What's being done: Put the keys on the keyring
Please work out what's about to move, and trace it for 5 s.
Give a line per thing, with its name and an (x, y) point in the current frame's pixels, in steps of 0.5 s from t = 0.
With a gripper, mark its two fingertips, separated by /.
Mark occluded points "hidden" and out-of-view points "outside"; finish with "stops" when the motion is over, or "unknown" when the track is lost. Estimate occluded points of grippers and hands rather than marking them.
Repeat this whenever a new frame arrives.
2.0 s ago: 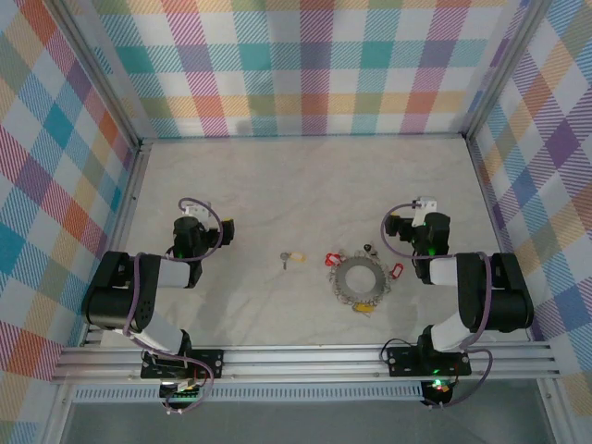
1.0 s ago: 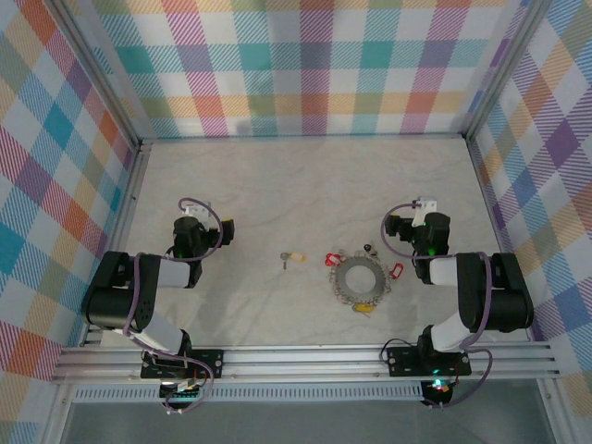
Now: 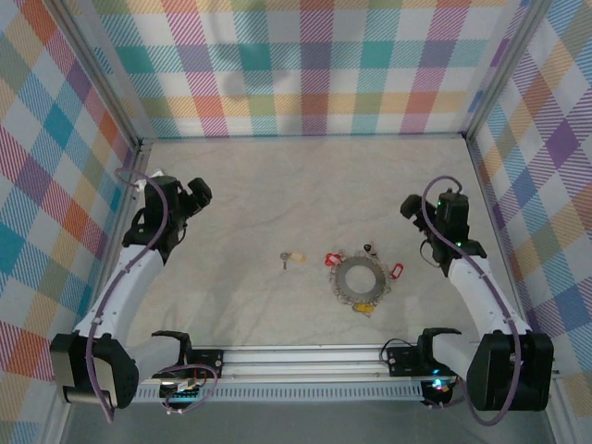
large metal keyring with tagged keys: (360, 279) (360, 279) (359, 279) (354, 276) (337, 258) (327, 247) (317, 239) stops
robot's left gripper: (171, 206)/(199, 187) (214, 230)/(241, 216) (230, 228)/(256, 220) (230, 228)/(256, 220) (229, 228)/(255, 219) (225, 228)/(252, 219) (226, 229)/(253, 219) (223, 230)/(251, 221) (201, 228)/(232, 221) (210, 233)/(240, 230) (211, 231)/(241, 229)
robot's right gripper: (411, 203)/(437, 222) (375, 267)/(401, 286) (361, 284)/(379, 300) (354, 281)/(371, 294) (338, 260)/(355, 271) (330, 245)/(347, 256) (319, 233)/(338, 241) (320, 236)/(338, 234) (283, 254)/(295, 253) (320, 246)/(334, 246) (337, 246)/(345, 244)

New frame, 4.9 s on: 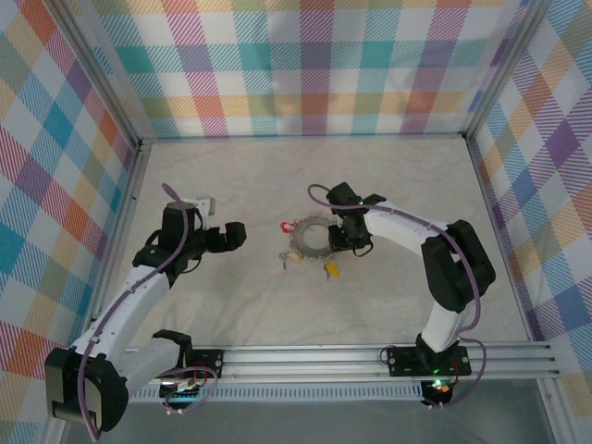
large metal keyring with tagged keys: (315, 238) (315, 238) (315, 238) (315, 238) (315, 238) (315, 238) (314, 237) (327, 249) (315, 258) (300, 266) (301, 270)
robot's left gripper: (212, 232)/(242, 230) (211, 231)/(241, 228) (211, 232)/(241, 229) (212, 230)/(242, 227) (212, 231)/(241, 228) (212, 231)/(241, 228) (213, 226)/(242, 224) (231, 215)/(255, 224) (257, 217)/(273, 243) (280, 241)/(286, 262) (286, 248)/(289, 261)
robot's right gripper: (337, 247)/(347, 245) (336, 245)/(339, 244) (335, 249)/(340, 248) (337, 245)/(342, 245) (337, 244)/(340, 244) (339, 245)/(340, 245) (335, 238)/(335, 238) (330, 229)/(330, 229) (321, 240)/(321, 240) (304, 256)/(304, 255) (299, 254)/(299, 254)

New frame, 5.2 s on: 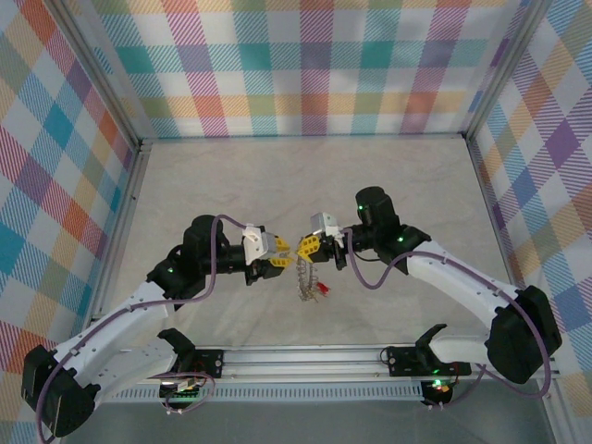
large metal keyring with tagged keys: (306, 271) (297, 275) (301, 273) (298, 272) (293, 272) (298, 273) (302, 273) (300, 275) stops
robot's left gripper: (289, 249)/(292, 261) (291, 251)/(293, 259) (292, 254)/(294, 263) (293, 255)/(295, 263) (294, 258)/(294, 258) (295, 259)/(295, 259) (295, 259)/(295, 259) (293, 250)/(295, 267) (293, 250)/(296, 268) (296, 257)/(297, 271) (296, 259)/(296, 273)
robot's right gripper: (298, 253)/(298, 253) (296, 259)/(296, 259) (295, 255)/(295, 255) (295, 258)/(295, 258) (295, 257)/(295, 256) (301, 263)/(300, 253) (301, 265)/(301, 258) (301, 259)/(301, 259) (304, 262)/(304, 262) (304, 266)/(304, 266) (303, 268)/(303, 267)

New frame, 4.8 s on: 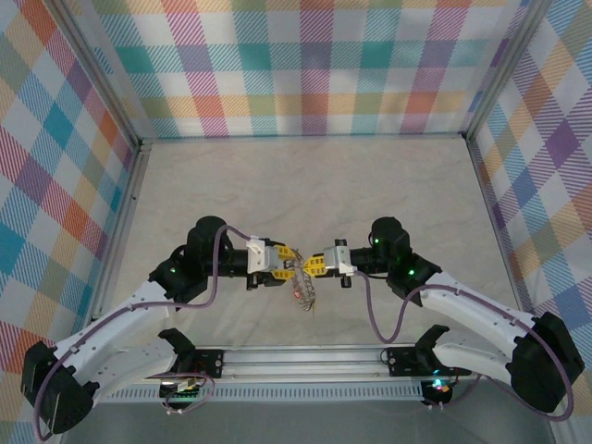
large metal keyring with tagged keys: (302, 279) (301, 279) (300, 278) (299, 276) (298, 276) (300, 281) (302, 275) (300, 273) stops
robot's left gripper: (295, 258)/(295, 273) (297, 263)/(297, 271) (297, 266)/(297, 266) (294, 261)/(294, 262) (295, 262)/(295, 262) (296, 267)/(296, 267) (297, 257)/(297, 267) (300, 258)/(300, 259) stops
robot's right gripper: (304, 268)/(304, 268) (302, 268)/(301, 267) (301, 267)/(301, 266) (302, 267)/(302, 256) (307, 267)/(306, 254) (302, 270)/(301, 262) (302, 266)/(302, 265) (301, 259)/(301, 259) (303, 262)/(303, 253) (302, 263)/(303, 254) (299, 258)/(299, 257)

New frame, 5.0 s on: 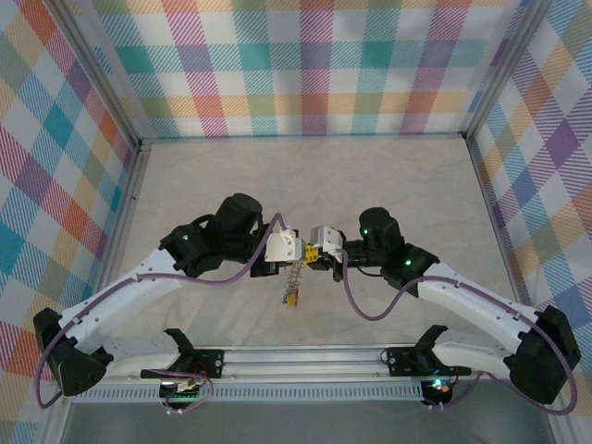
large metal keyring with tagged keys: (295, 272) (302, 270) (302, 265) (302, 269) (306, 269) (309, 271) (304, 279) (302, 282) (302, 285) (305, 287) (307, 290)
robot's left gripper: (297, 257)/(297, 257) (291, 242)/(293, 262) (297, 241)/(301, 256) (299, 245)/(300, 252) (302, 246)/(303, 254) (305, 253)/(305, 254) (298, 261)/(298, 261) (300, 265)/(300, 266) (302, 267)/(302, 267) (303, 268)/(303, 268) (302, 272)/(302, 272)
robot's right gripper: (299, 258)/(299, 257) (304, 248)/(304, 247) (303, 250)/(303, 250) (303, 252)/(303, 252) (308, 254)/(308, 254) (308, 254)/(308, 254) (314, 271)/(314, 263) (311, 271)/(311, 263) (306, 270)/(306, 266) (315, 278)/(316, 265) (309, 280)/(309, 268)

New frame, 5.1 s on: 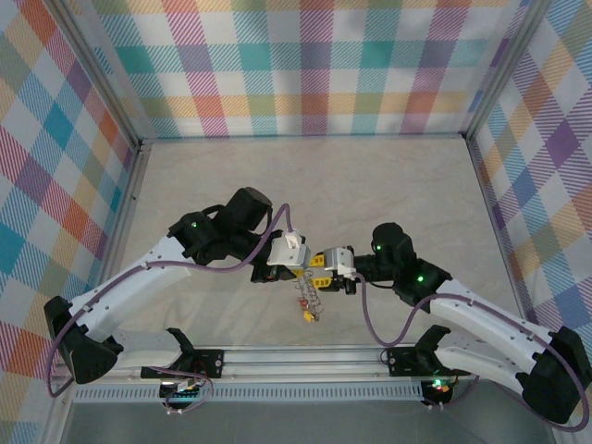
large metal keyring with tagged keys: (307, 290) (301, 293) (303, 296) (298, 299) (300, 299) (298, 296) (301, 297) (302, 298) (304, 287) (303, 285) (299, 280)
robot's left gripper: (302, 272)/(302, 272) (300, 276)/(300, 276) (296, 277)/(296, 278) (296, 278)/(296, 278) (297, 278)/(296, 278) (295, 280)/(295, 281) (297, 280)/(297, 281) (299, 278)/(299, 278) (299, 269)/(299, 269) (297, 264)/(297, 265) (281, 243)/(285, 263)
robot's right gripper: (309, 280)/(308, 267) (304, 276)/(303, 265) (304, 283)/(302, 269) (306, 280)/(304, 266) (297, 267)/(296, 254) (301, 257)/(302, 245) (318, 265)/(317, 253) (309, 279)/(307, 267) (306, 280)/(304, 268) (301, 269)/(301, 269) (300, 265)/(300, 265)

